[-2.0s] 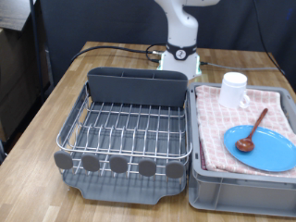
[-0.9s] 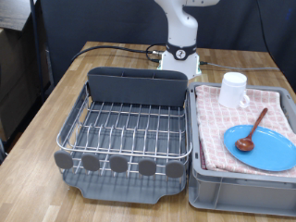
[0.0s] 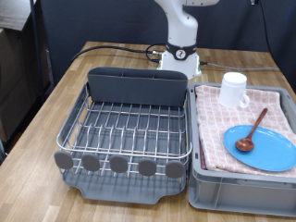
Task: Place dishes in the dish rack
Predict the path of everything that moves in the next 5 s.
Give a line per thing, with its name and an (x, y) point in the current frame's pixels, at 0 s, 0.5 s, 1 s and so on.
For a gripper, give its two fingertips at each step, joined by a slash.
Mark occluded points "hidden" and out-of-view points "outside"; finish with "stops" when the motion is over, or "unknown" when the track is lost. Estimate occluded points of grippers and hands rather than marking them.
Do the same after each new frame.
brown wooden spoon: (252, 132) (252, 132) (252, 132) (252, 132) (252, 132) (252, 132) (252, 132) (252, 132) (254, 133) (258, 134) (262, 133)
gripper: (257, 3)/(294, 6) (257, 19)/(294, 25) (262, 50)/outside (263, 60)/outside (262, 80)/outside (255, 98)/(290, 105) (250, 110)/(283, 118) (247, 116)/(279, 125) (246, 120)/(278, 130) (253, 126)/(268, 130) (260, 127)/(264, 128)

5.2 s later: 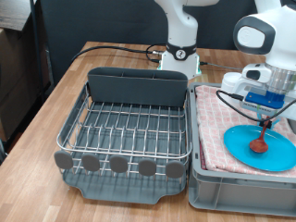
brown wooden spoon: (263, 132) (269, 122) (270, 106) (260, 92) (235, 80) (213, 67) (203, 62) (189, 56) (178, 52) (173, 52) (170, 53)
gripper: (262, 125)/(266, 126) (268, 115)/(272, 116) (270, 98)/(274, 99) (262, 88)/(266, 89) (240, 75)/(243, 77) (218, 64)/(221, 65) (209, 59)/(211, 61) (195, 54)/(196, 56) (183, 50)/(183, 51) (177, 51)/(178, 52) (176, 50)/(176, 51)

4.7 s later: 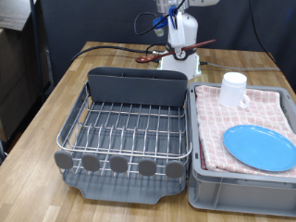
brown wooden spoon: (173, 52) (168, 53) (158, 60) (152, 68) (149, 71) stops
gripper: (178, 50)/(178, 52) (172, 51)/(172, 52) (164, 57)/(163, 58) (156, 64)/(155, 65) (152, 69)/(152, 72) (158, 66)/(155, 78) (163, 56)/(159, 69) (169, 44)/(166, 56) (183, 36)/(190, 47) (184, 46)/(198, 57) (199, 61)/(225, 70)

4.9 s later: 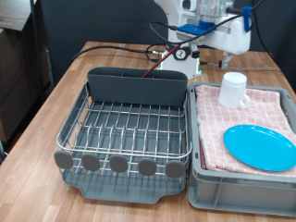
gripper: (197, 59)/(221, 67) (201, 63)/(229, 71) (219, 72)/(251, 81) (235, 84)/(269, 92) (231, 107)/(261, 111) (230, 111)/(261, 113) (228, 115)/(259, 116) (225, 123)/(254, 125) (225, 129)/(254, 130) (225, 131)/(251, 132) (234, 132)/(242, 133)

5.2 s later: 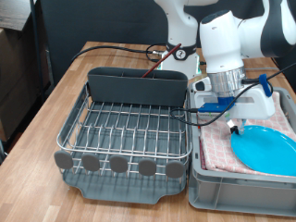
blue plate: (268, 151) (264, 150) (251, 142) (242, 122) (234, 102) (226, 85) (210, 78) (163, 62) (125, 59) (113, 66) (104, 71)
gripper: (237, 132)/(239, 133) (233, 130)/(235, 130) (225, 115)/(225, 115) (219, 94)/(220, 95) (215, 71)/(216, 71) (208, 55)/(208, 55) (198, 46)/(199, 46) (152, 29)/(153, 30) (112, 27)/(113, 27) (102, 30)/(103, 31) (91, 42)/(92, 42)

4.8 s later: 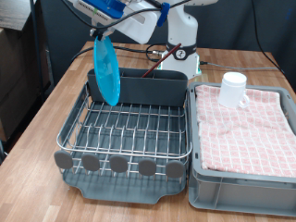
blue plate: (107, 70) (100, 72) (94, 75) (92, 85) (91, 95) (94, 102) (96, 107) (97, 109) (97, 114) (97, 117) (97, 117)
gripper: (95, 39)/(96, 39) (87, 43)/(88, 43) (83, 43)/(84, 43) (81, 54)/(82, 54) (80, 67)/(81, 67) (83, 78)/(84, 78) (87, 81)/(87, 81) (86, 82)/(87, 83) (83, 81)/(93, 86) (78, 78)/(109, 86) (75, 53)/(110, 60)

